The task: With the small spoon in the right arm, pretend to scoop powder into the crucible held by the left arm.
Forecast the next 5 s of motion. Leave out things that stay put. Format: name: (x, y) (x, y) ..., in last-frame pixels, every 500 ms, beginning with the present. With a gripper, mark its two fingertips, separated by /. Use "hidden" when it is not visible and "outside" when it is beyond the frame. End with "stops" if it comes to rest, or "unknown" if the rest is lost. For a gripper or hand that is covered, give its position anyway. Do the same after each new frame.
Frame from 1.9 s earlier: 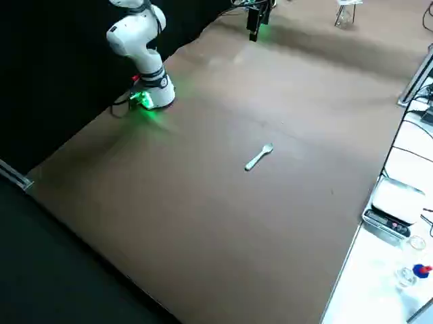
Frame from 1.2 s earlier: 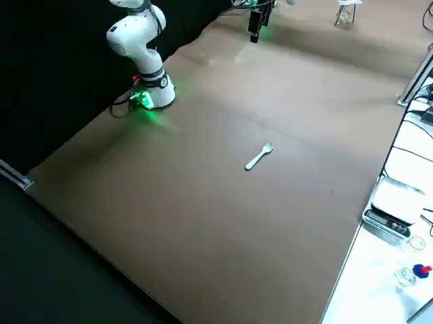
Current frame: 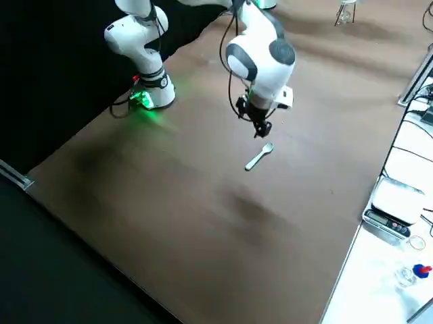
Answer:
small pale green spoon: (260, 156) (260, 156) (260, 156) (260, 156) (259, 156) (257, 158) (261, 143) (268, 121) (275, 99) (279, 81) (283, 64)
left gripper: (256, 137)/(239, 118) (260, 149)/(244, 133) (265, 160)/(249, 149) (264, 166)/(249, 157) (261, 168)/(249, 161) (259, 167)/(252, 164) (261, 151)/(257, 148) (265, 127)/(263, 123) (269, 103)/(269, 99) (273, 84)/(274, 80) (277, 65)/(279, 61)

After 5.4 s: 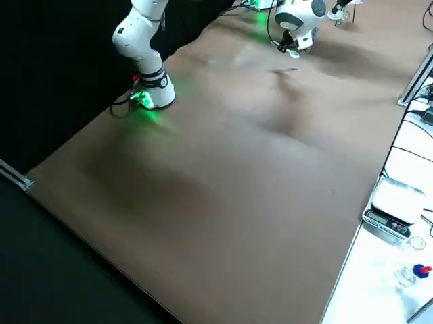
small pale green spoon: (286, 49) (290, 58) (294, 67) (309, 47) (313, 24) (314, 11) hidden hidden hidden hidden hidden
small white crucible: (335, 15) (336, 16) (336, 18) (331, 25) (327, 28) (325, 29) hidden hidden hidden hidden hidden
left gripper: (281, 50)/(283, 47) (284, 58)/(287, 55) (287, 67)/(290, 63) (300, 48)/(303, 43) (304, 25)/(307, 20) (305, 14)/(308, 9) (306, 15)/(308, 11) (306, 17)/(309, 13) (304, 21)/(306, 17) (293, 41)/(295, 36) (278, 71)/(279, 66)
right gripper: (333, 12)/(336, 13) (334, 14)/(336, 15) (334, 16)/(337, 16) (330, 26)/(332, 26) (325, 27)/(328, 28) (323, 26)/(325, 27) (323, 26)/(325, 27) (323, 26)/(325, 27) (323, 26)/(325, 27) outside outside

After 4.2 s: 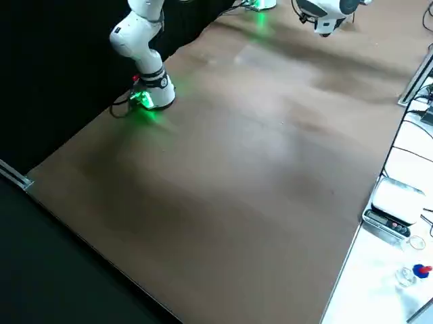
small pale green spoon: hidden hidden (278, 86) (271, 114) (265, 139) (260, 150) stops
left gripper: (302, 22)/(305, 18) (287, 53)/(289, 48) (272, 83)/(272, 78) (264, 119)/(262, 114) (258, 146)/(255, 141) (256, 160)/(251, 153) (257, 165)/(247, 149) (261, 150)/(251, 130) (266, 127)/(258, 105) (270, 104)/(265, 81) (274, 82)/(270, 60)

